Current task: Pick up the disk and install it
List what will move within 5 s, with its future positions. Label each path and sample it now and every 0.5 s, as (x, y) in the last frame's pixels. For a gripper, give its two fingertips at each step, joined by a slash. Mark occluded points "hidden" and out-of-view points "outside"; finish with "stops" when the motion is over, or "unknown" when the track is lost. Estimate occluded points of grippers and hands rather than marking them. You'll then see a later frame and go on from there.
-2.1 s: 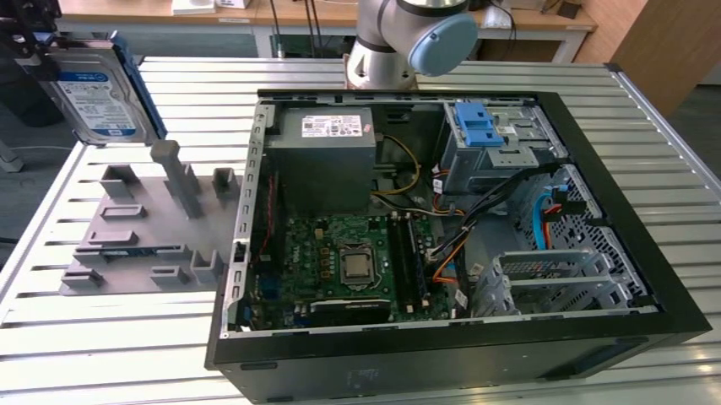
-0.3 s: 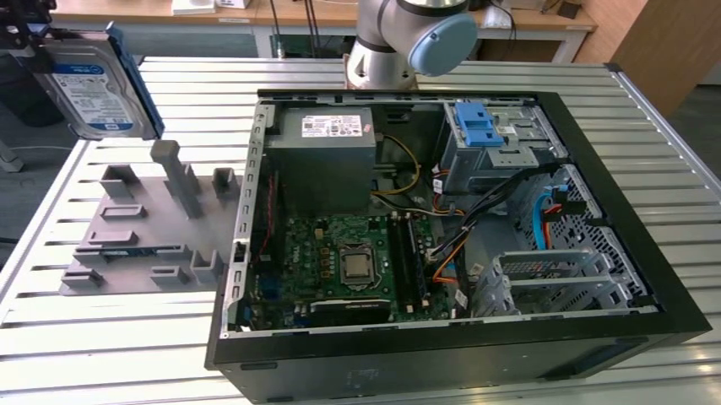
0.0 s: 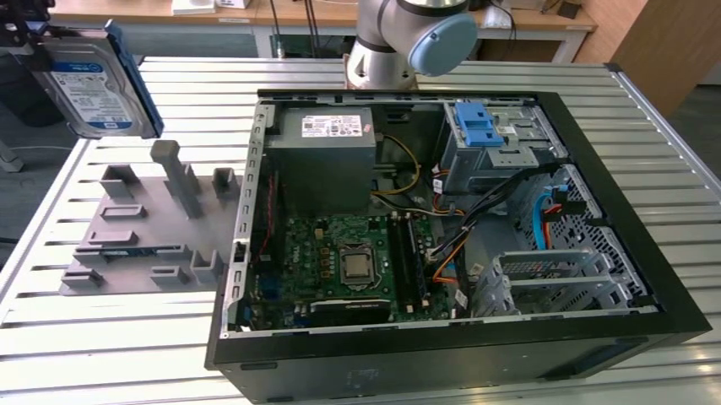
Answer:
hard disk in blue caddy: (95, 81) (93, 78) (92, 76) (91, 74) (90, 72) (88, 70) (87, 67) (86, 64) (84, 61) (83, 58) (82, 55)
black robot gripper: (39, 65)/(47, 53) (38, 63)/(46, 50) (36, 60)/(44, 48) (34, 58)/(42, 46) (32, 56)/(40, 43) (31, 53)/(39, 40) (29, 49)/(36, 37) (26, 46)/(34, 34) (24, 42)/(32, 31) (22, 39)/(30, 27) (20, 35)/(28, 24)

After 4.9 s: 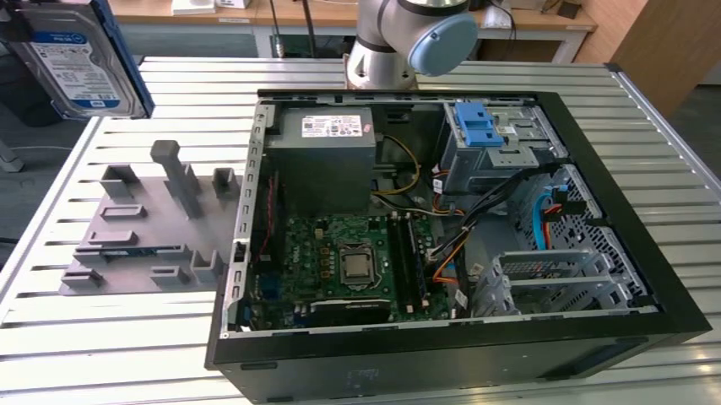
hard disk in blue caddy: (82, 55) (81, 53) (79, 50) (77, 47) (75, 45) (74, 42) (72, 39) (71, 37) (69, 34) (67, 32) (65, 29)
black robot gripper: (20, 36)/(28, 25) (18, 33)/(26, 22) (15, 29)/(23, 18) (12, 25)/(20, 13) (11, 22)/(19, 10) (8, 18)/(16, 6) (6, 14)/(14, 3) (4, 11)/(12, 1) (2, 7)/(9, 0) (0, 4)/(8, 0) outside

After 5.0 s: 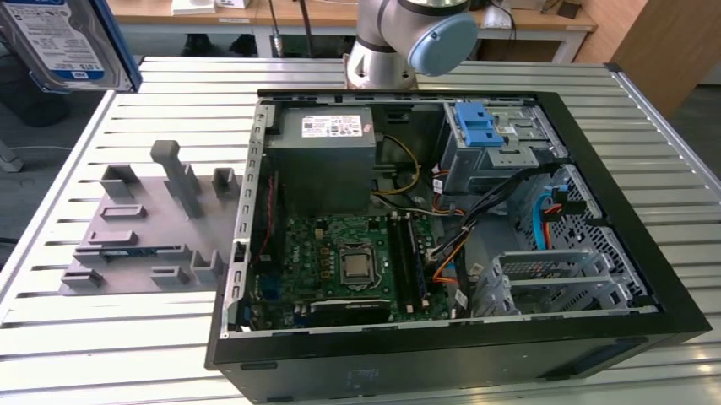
hard disk in blue caddy: (65, 29) (65, 29) (63, 31) (64, 34) (66, 37) (71, 38) (75, 40) (79, 40) (83, 41) (88, 42) (92, 43)
black robot gripper: outside outside outside outside outside (1, 8)/(7, 0) (3, 9)/(11, 0) (6, 10)/(14, 0) (10, 10)/(18, 0) (14, 10)/(22, 0) (19, 11)/(27, 1)

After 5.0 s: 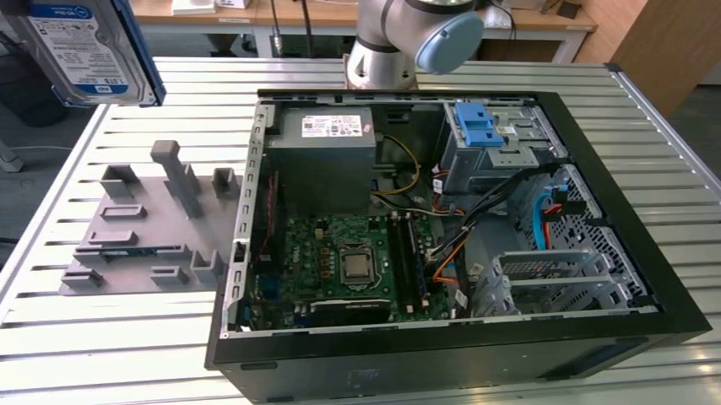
hard disk in blue caddy: (92, 43) (97, 43) (100, 43) (103, 43) (106, 43) (109, 43) (113, 43) (116, 44) stops
black robot gripper: (19, 11)/(27, 1) (23, 11)/(31, 1) (27, 11)/(35, 1) (30, 11)/(38, 1) (33, 11)/(41, 1) (35, 11)/(43, 1) (40, 12)/(48, 2) (44, 12)/(52, 2) (46, 12)/(54, 2) stops

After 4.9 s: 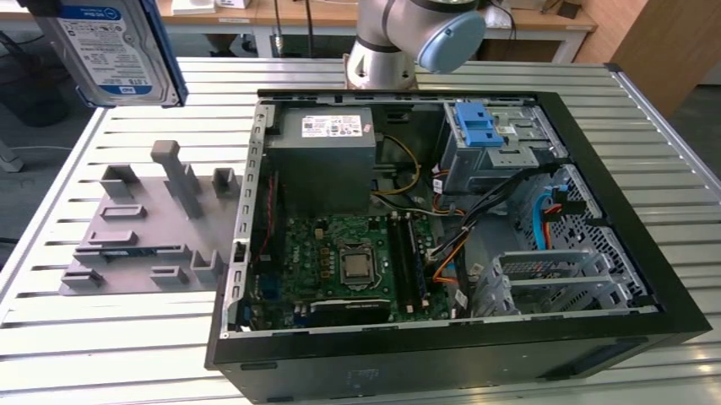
hard disk in blue caddy: (121, 44) (123, 44) (125, 44) (126, 44) (128, 44) (130, 44) (132, 44) (133, 44) (135, 44) stops
black robot gripper: (50, 12)/(57, 2) (52, 12)/(60, 2) (54, 12)/(62, 2) (56, 12)/(64, 2) (58, 12)/(66, 2) (60, 12)/(68, 2) (62, 12)/(70, 2) (64, 12)/(71, 2) (66, 12)/(73, 2) stops

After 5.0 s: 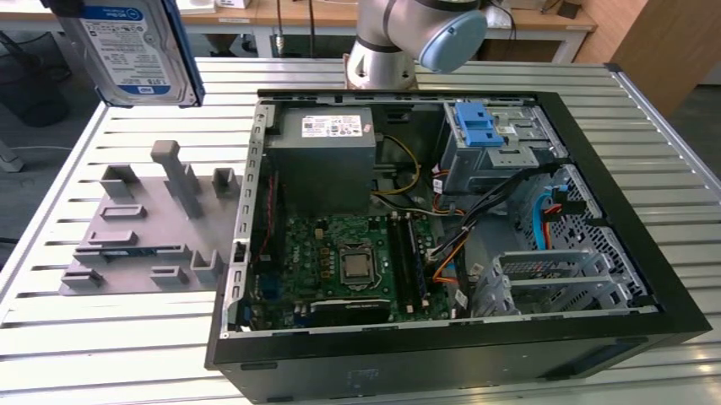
hard disk in blue caddy: (140, 44) (141, 44) (141, 44) (142, 44) (144, 44) (144, 46) (143, 50) (143, 53) (142, 56) (150, 57) (159, 57)
black robot gripper: (71, 12)/(79, 2) (73, 12)/(81, 2) (73, 12)/(81, 2) (74, 13)/(82, 3) (76, 13)/(84, 3) (76, 16)/(84, 6) (75, 20)/(83, 9) (74, 23)/(82, 12) (73, 27)/(81, 16) (83, 27)/(91, 16) (93, 28)/(101, 17)

